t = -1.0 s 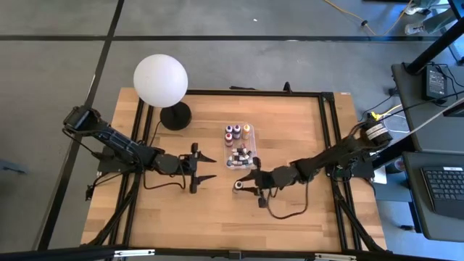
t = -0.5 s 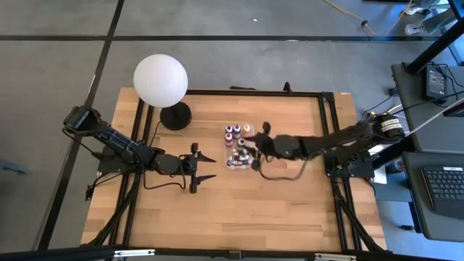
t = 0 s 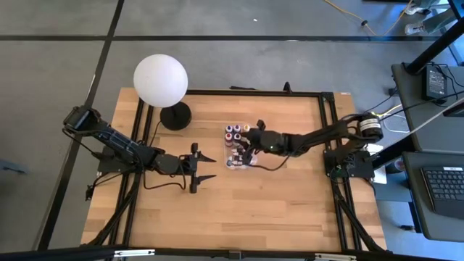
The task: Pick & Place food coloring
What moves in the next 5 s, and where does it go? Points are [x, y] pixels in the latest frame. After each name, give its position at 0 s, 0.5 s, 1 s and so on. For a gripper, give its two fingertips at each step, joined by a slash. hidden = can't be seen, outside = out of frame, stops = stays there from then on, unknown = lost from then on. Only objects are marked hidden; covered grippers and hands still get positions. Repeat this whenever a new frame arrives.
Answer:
robot's left gripper: [217, 162]/[217, 175] [216, 162]/[216, 175] [216, 162]/[216, 175] [216, 162]/[216, 175] [216, 162]/[216, 175] [216, 162]/[216, 175] [217, 162]/[216, 175] [217, 162]/[216, 175] [216, 162]/[216, 175] [215, 161]/[216, 174] [200, 145]/[202, 157]
robot's right gripper: [235, 139]/[238, 134] [235, 140]/[238, 135] [235, 140]/[238, 134] [236, 141]/[239, 135] [236, 139]/[240, 133] [235, 140]/[239, 135] [236, 140]/[239, 135] [235, 140]/[238, 134] [234, 136]/[237, 130] [244, 142]/[247, 135] [269, 150]/[270, 143]

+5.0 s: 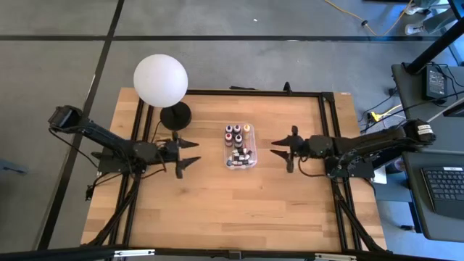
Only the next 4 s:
robot's left gripper: [200, 145]/[202, 157] [190, 136]/[192, 147] [183, 130]/[187, 140] [176, 125]/[181, 135] stops
robot's right gripper: [269, 150]/[270, 143] [276, 150]/[277, 143] [281, 147]/[282, 141] [286, 143]/[288, 137] stops

